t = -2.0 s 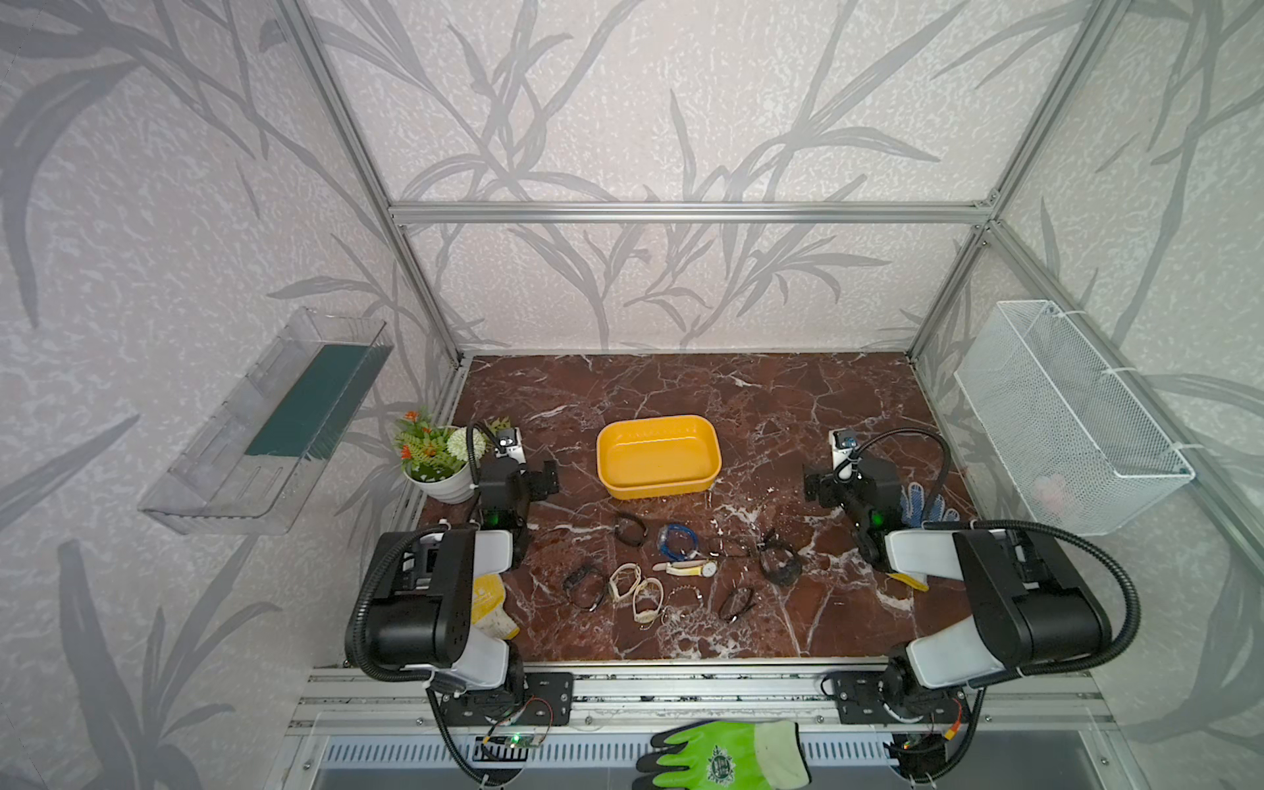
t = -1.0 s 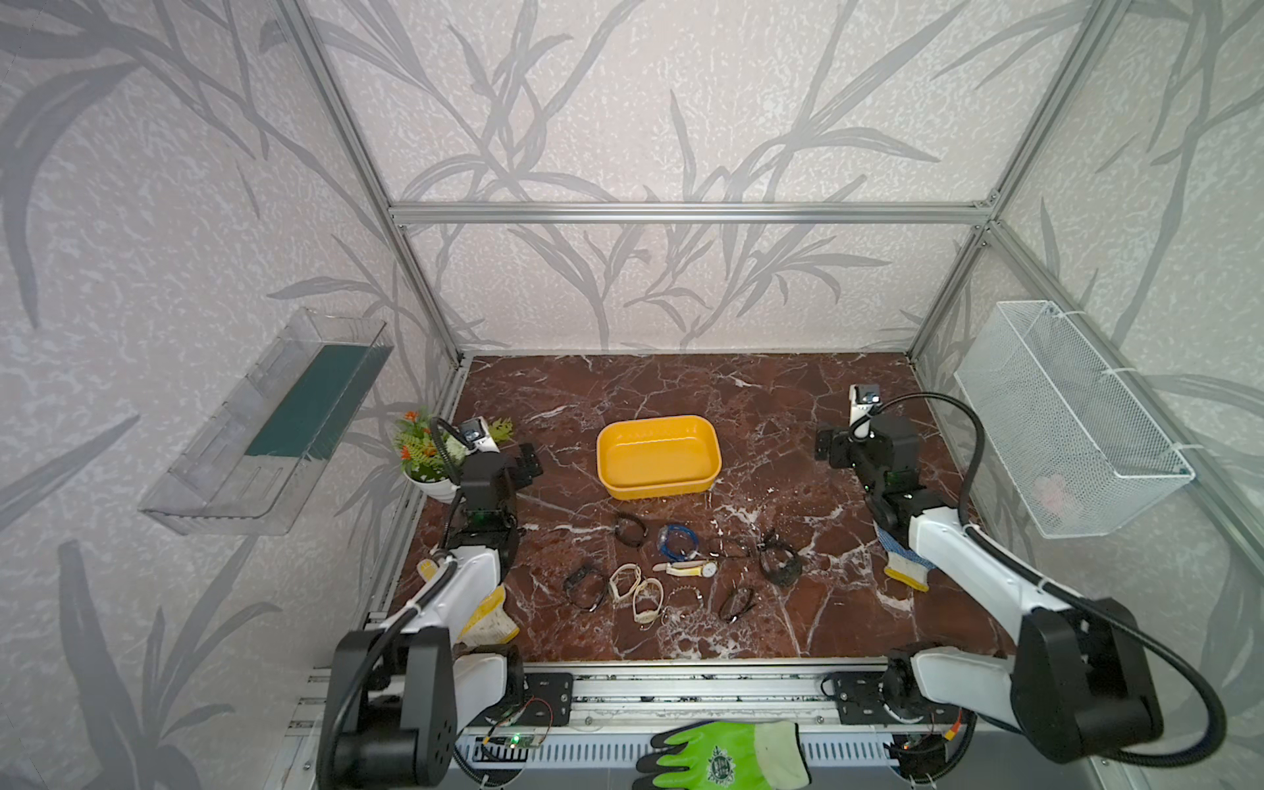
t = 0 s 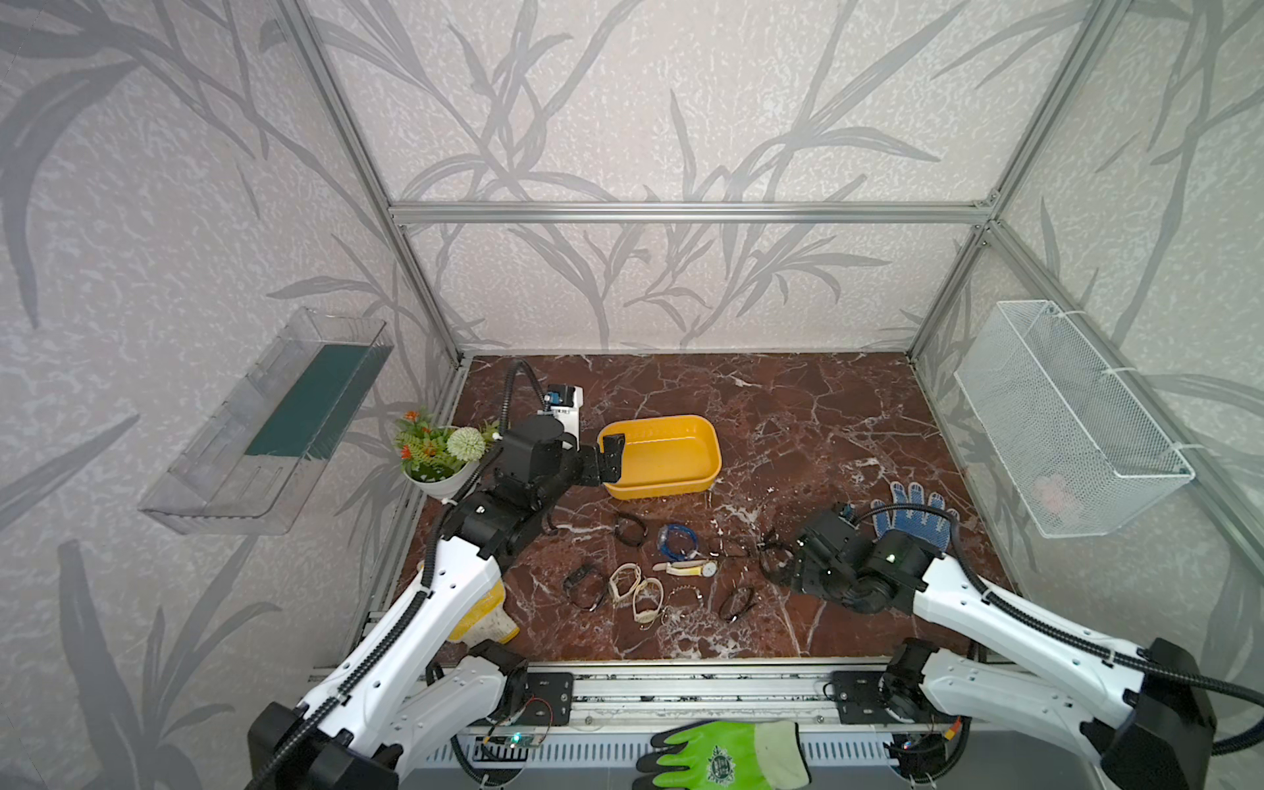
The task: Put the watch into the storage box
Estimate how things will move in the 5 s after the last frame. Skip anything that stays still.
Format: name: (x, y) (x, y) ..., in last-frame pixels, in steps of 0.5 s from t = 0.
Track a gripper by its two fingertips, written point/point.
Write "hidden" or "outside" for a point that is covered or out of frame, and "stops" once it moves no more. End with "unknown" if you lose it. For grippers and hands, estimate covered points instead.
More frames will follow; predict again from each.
chunky black watch: (778, 561) (778, 561) (778, 561) (766, 563) (731, 495) (687, 460) (663, 458) stops
left gripper: (622, 438)/(618, 480) (642, 480)/(628, 523) (677, 521)/(654, 555) (695, 537)/(664, 575) (663, 533)/(642, 569) (646, 524)/(628, 562) (644, 518)/(624, 558) (644, 517)/(624, 557) (640, 517)/(622, 558) (637, 519)/(620, 560) (642, 528)/(626, 568)
right gripper: (792, 559)/(786, 589) (778, 555)/(778, 583) (764, 555)/(772, 579) (756, 561)/(762, 571) (731, 495)/(737, 503) (689, 457)/(696, 464) (662, 453)/(670, 459) (657, 454)/(668, 460) (653, 447)/(670, 453) (660, 449)/(681, 457) (713, 499)/(729, 519)

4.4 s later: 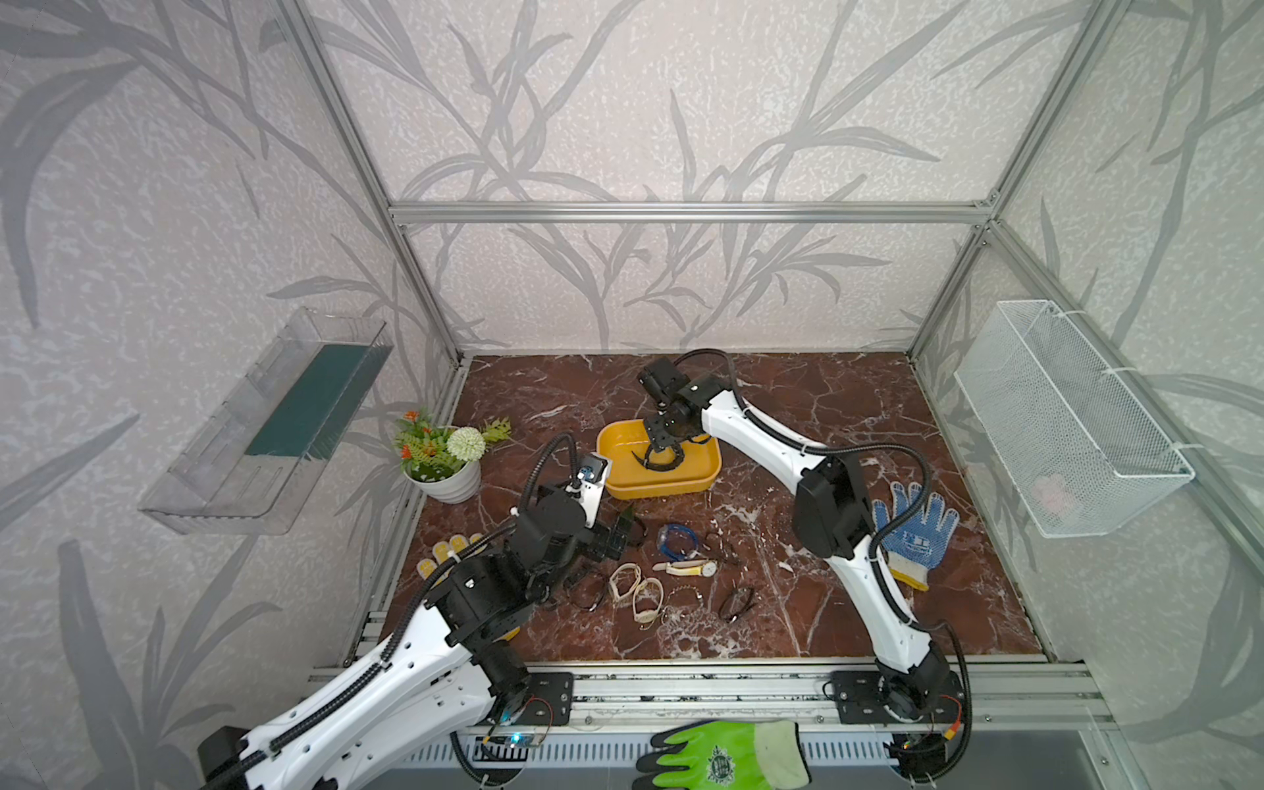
slim black watch: (723, 547) (723, 547) (723, 547) (723, 547) hidden hidden (715, 545) (713, 521) (701, 482) (657, 468) (650, 476)
left gripper: (636, 517)/(618, 559) (641, 526)/(625, 567) (648, 535)/(632, 574) stops
right gripper: (650, 438)/(671, 444) (702, 489)/(720, 507) (740, 532)/(754, 559) (719, 545)/(732, 568) (710, 546)/(722, 565) (707, 543)/(716, 555) (708, 541)/(715, 548) (709, 515)/(715, 521) (699, 474)/(705, 480) (657, 462)/(665, 468) (646, 468)/(656, 474)

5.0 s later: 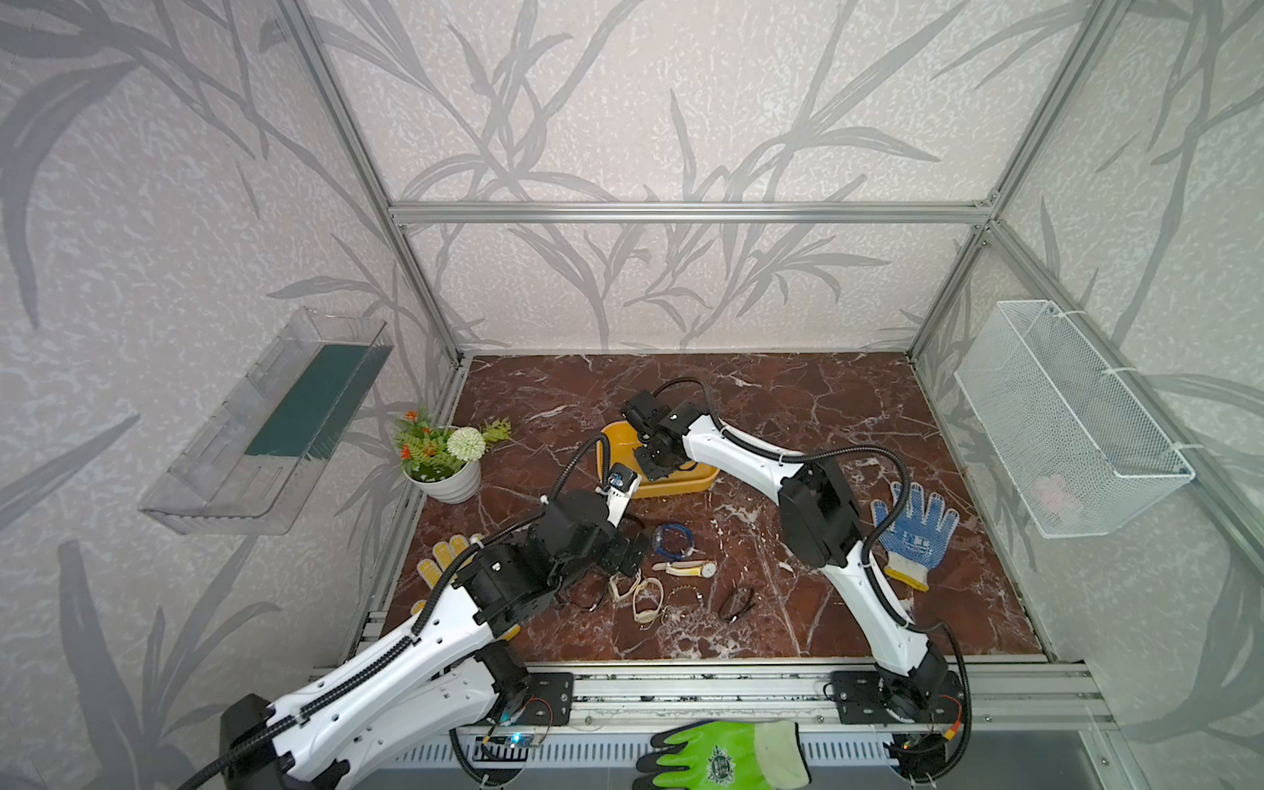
small black loop watch: (630, 529) (630, 529) (630, 529) (630, 529) (630, 529) (630, 529) (630, 529) (624, 518) (625, 484) (630, 458) (636, 454)
left gripper: (650, 539)/(634, 577) (644, 535)/(630, 572) (634, 526)/(622, 563) (627, 520)/(617, 551) (630, 524)/(621, 547) (632, 529)/(624, 547) (632, 529)/(625, 541) (626, 516)/(620, 524) (626, 474)/(620, 482) (629, 446)/(621, 452) (637, 445)/(629, 451)
right gripper: (646, 468)/(656, 474) (644, 451)/(663, 460) (676, 457)/(690, 479) (708, 511)/(719, 542) (706, 553)/(725, 584) (697, 564)/(722, 594) (687, 575)/(716, 606) (682, 578)/(712, 609) (682, 574)/(709, 606) (686, 565)/(709, 598) (688, 562)/(710, 597)

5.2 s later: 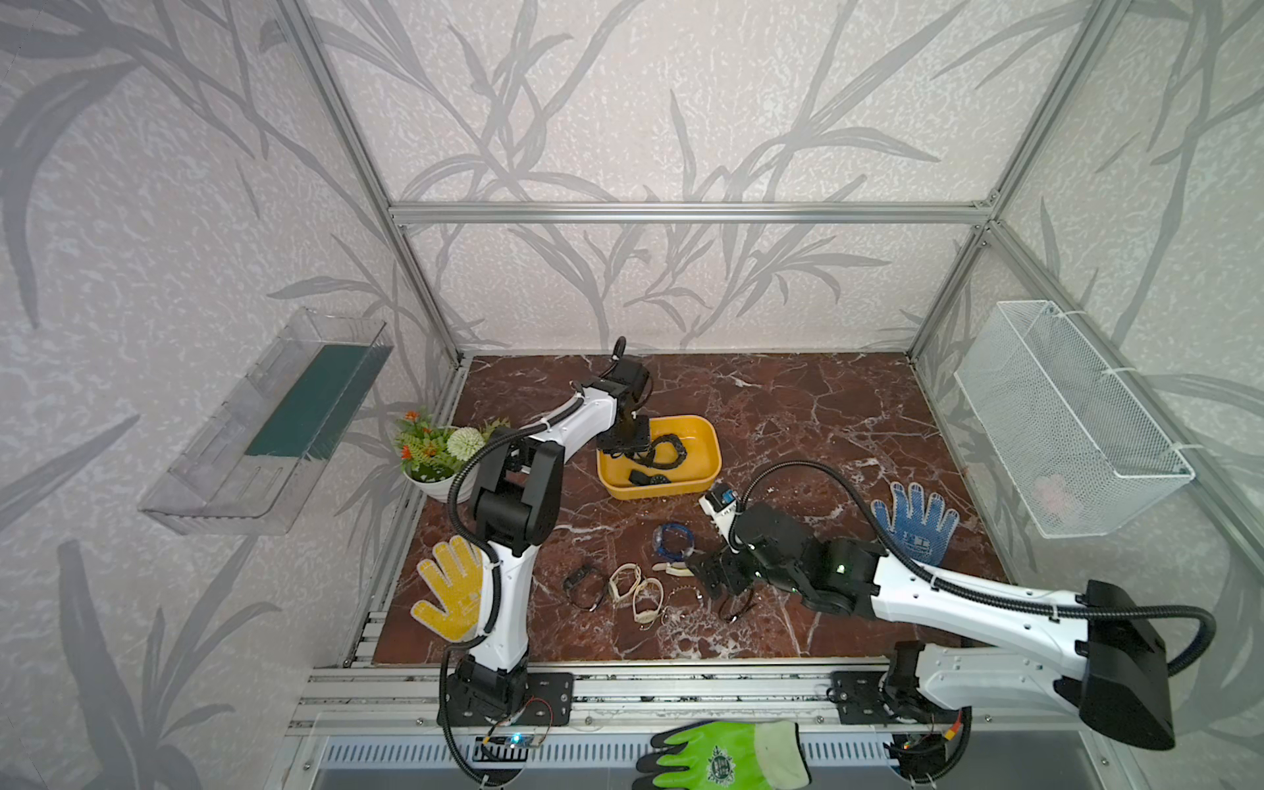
blue watch: (673, 541) (673, 541) (673, 541) (673, 541) (673, 541) (671, 541) (662, 510) (652, 481) (645, 465) stops
left gripper: (640, 444)/(632, 450) (647, 470)/(633, 486) (653, 501)/(643, 526) (670, 525)/(657, 548) (675, 533)/(662, 549) (673, 537)/(666, 543) (666, 504)/(658, 510) (656, 474)/(648, 479) (652, 458)/(639, 461) (659, 462)/(633, 464) (655, 481)/(641, 505)
right gripper: (689, 561)/(711, 596) (692, 560)/(713, 594) (697, 559)/(716, 592) (704, 557)/(722, 591) (709, 559)/(727, 591) (709, 559)/(727, 592) (709, 559)/(727, 592) (712, 558)/(729, 591) (715, 556)/(732, 589) (718, 553)/(734, 587) (739, 554)/(750, 588)

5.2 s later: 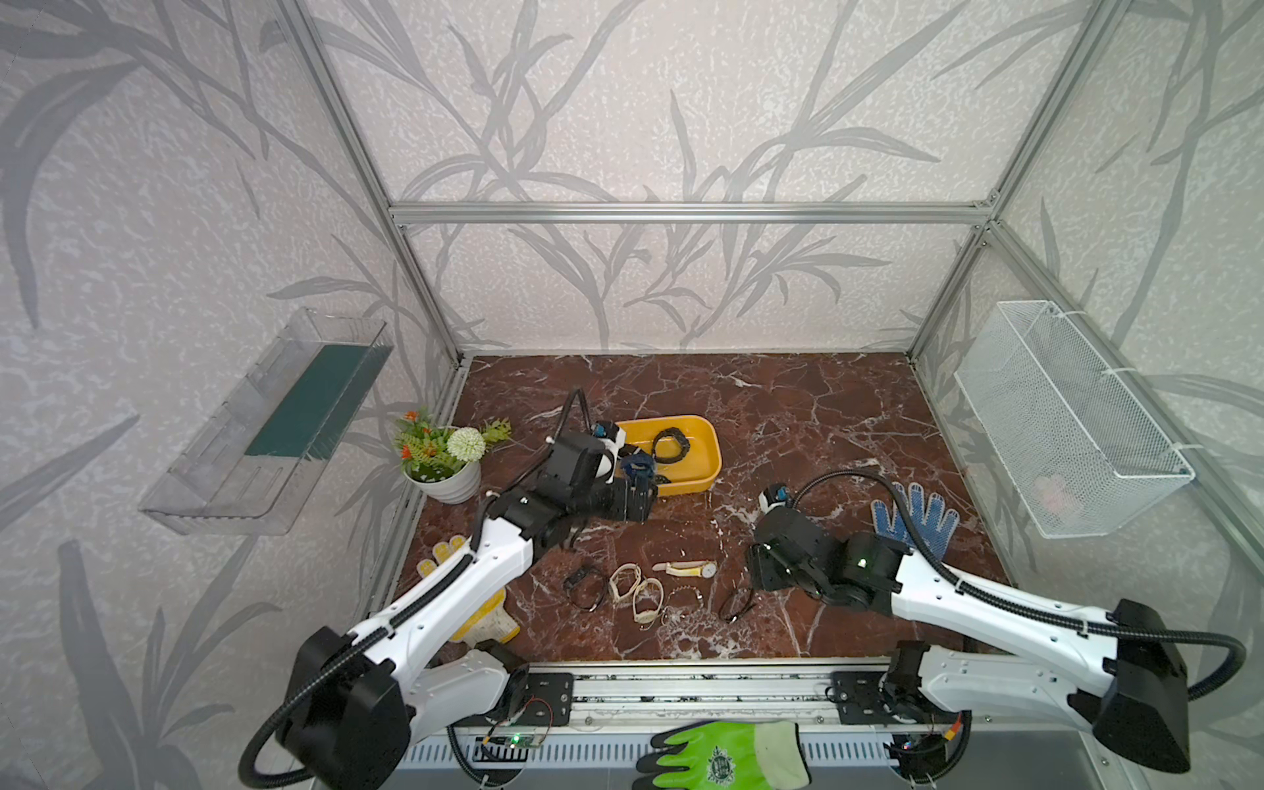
dark brown watch: (739, 602) (739, 602) (739, 602) (739, 602) (739, 602) (736, 598) (731, 581) (714, 527) (674, 470) (665, 465) (656, 460)
left gripper: (654, 488)/(644, 521) (673, 526)/(654, 561) (687, 557)/(662, 592) (689, 567)/(662, 603) (689, 571)/(662, 606) (688, 571)/(661, 606) (680, 569)/(658, 605) (665, 561)/(650, 599) (655, 552)/(643, 592) stops
right gripper: (747, 555)/(756, 589) (747, 579)/(759, 611) (742, 594)/(756, 624) (735, 592)/(748, 616) (733, 592)/(744, 608) (732, 593)/(739, 602) (727, 577)/(734, 585) (711, 523)/(719, 529) (672, 464)/(681, 470) (663, 458)/(672, 464) (654, 452)/(664, 458)

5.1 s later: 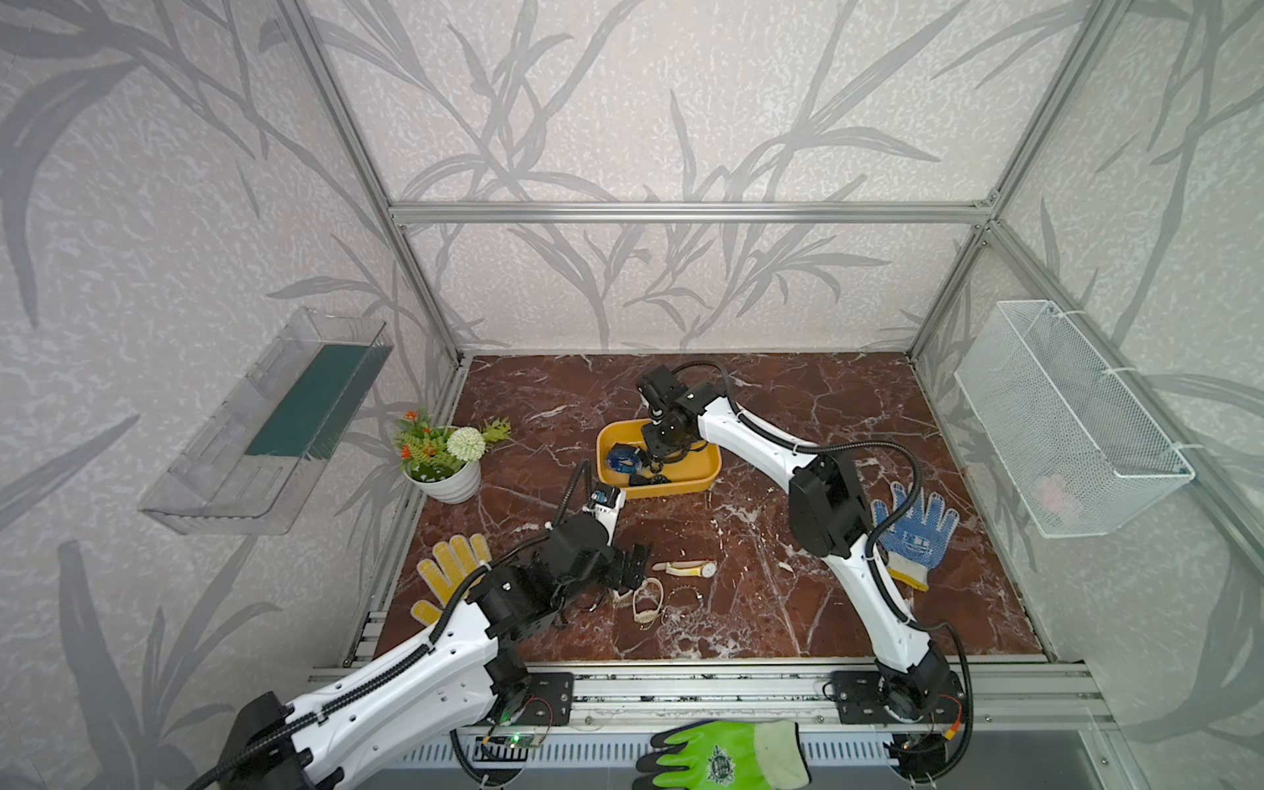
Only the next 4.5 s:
cream strap watch: (685, 569) (685, 569) (685, 569) (685, 569) (685, 569) (685, 572) (688, 577) (688, 556) (671, 488) (657, 463)
right gripper: (652, 450)/(662, 456) (666, 453)/(683, 469) (710, 486)/(722, 516) (713, 541)/(721, 568) (700, 555)/(707, 575) (694, 564)/(702, 576) (692, 569)/(700, 577) (690, 551)/(697, 559) (675, 485)/(682, 493) (658, 458)/(666, 466)

